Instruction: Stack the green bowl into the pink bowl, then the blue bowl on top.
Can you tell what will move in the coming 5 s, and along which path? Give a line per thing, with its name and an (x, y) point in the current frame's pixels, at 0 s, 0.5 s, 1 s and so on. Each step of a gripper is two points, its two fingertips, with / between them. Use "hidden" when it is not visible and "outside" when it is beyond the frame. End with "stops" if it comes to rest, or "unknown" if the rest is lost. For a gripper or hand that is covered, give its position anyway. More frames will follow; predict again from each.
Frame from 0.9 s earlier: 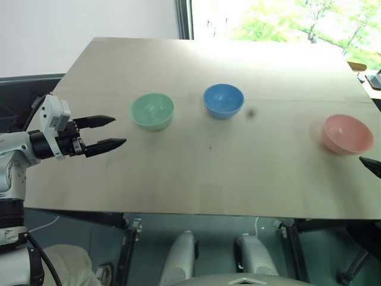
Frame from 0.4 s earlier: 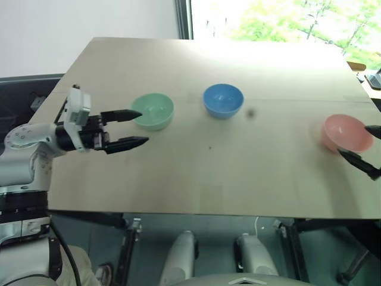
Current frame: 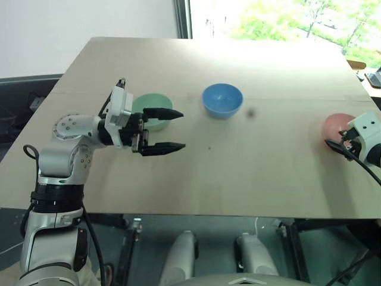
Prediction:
pink bowl: (348, 135) (339, 126) (244, 132) (234, 135) stops
green bowl: (151, 112) (151, 112) (151, 112) (151, 112) (151, 112) (151, 112) (148, 110) (145, 107) (152, 103) (241, 105) (236, 131)
left gripper: (184, 115)/(186, 145) (185, 115)/(188, 144) (174, 121)/(179, 148) (174, 120)/(182, 145) (170, 102)/(185, 126) (151, 119)/(166, 141) (151, 118)/(164, 135) (152, 117)/(162, 129) (161, 116)/(169, 124) (234, 126)/(237, 132) (239, 117)/(235, 138)
right gripper: (340, 132)/(324, 141) (321, 133)/(314, 138) (233, 147)/(229, 152) (222, 132)/(218, 151) (246, 97)/(235, 116) (218, 101)/(212, 123) (230, 105)/(222, 127) (242, 109)/(232, 131) (253, 113)/(242, 135) (291, 128)/(276, 147) (294, 130)/(277, 148)

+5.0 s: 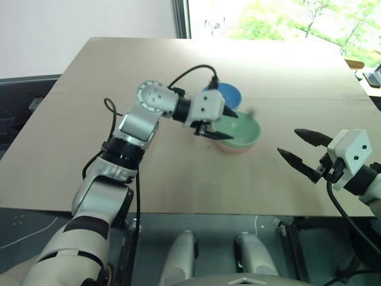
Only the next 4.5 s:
blue bowl: (221, 101) (221, 101) (221, 101) (221, 101) (221, 99) (219, 93) (216, 88) (239, 92) (239, 119) (238, 126)
left gripper: (239, 117)/(235, 138) (196, 107)/(209, 127) (194, 92)/(206, 116) (195, 85)/(199, 106) (208, 97)/(205, 114) (213, 105)/(210, 113) (210, 102)/(207, 108) (228, 108)/(227, 113) (237, 89)/(235, 108) (191, 114)/(203, 135)
right gripper: (294, 130)/(277, 148) (282, 129)/(268, 147) (286, 123)/(266, 143) (288, 116)/(263, 139) (278, 115)/(253, 137) (270, 115)/(246, 137) (290, 130)/(265, 153) (302, 137)/(276, 159) (298, 132)/(273, 154) (277, 138)/(256, 157)

